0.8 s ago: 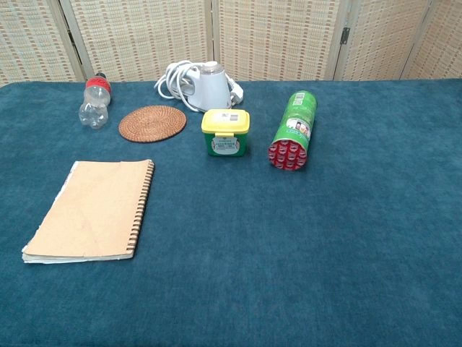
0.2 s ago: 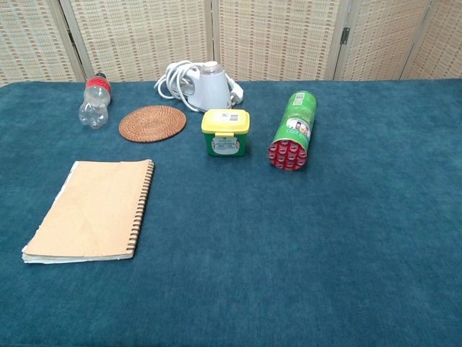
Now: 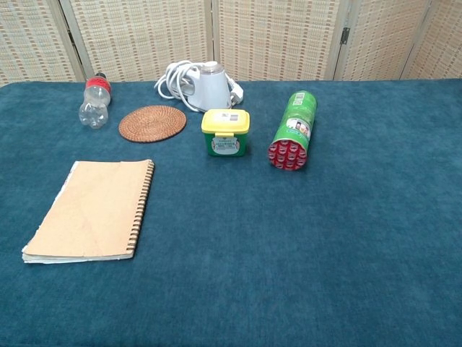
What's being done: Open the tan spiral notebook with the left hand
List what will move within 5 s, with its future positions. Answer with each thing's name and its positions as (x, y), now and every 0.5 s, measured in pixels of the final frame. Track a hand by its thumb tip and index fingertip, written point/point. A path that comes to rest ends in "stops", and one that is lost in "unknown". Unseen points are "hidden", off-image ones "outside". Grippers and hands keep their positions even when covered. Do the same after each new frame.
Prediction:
tan spiral notebook: (95, 213) (95, 213) (95, 213) (95, 213) (96, 213) (110, 209) (131, 201) (151, 192) (157, 195) (124, 202) (132, 215)
left robot hand: outside (0, 201)/(11, 142) (12, 208)/(41, 149) (23, 215)/(66, 157) (36, 222)/(77, 166) (59, 222)/(99, 165) (85, 213)/(117, 164) (110, 192)/(134, 166) (127, 172)/(144, 174) (105, 153)/(120, 165) (158, 182)/(173, 199)

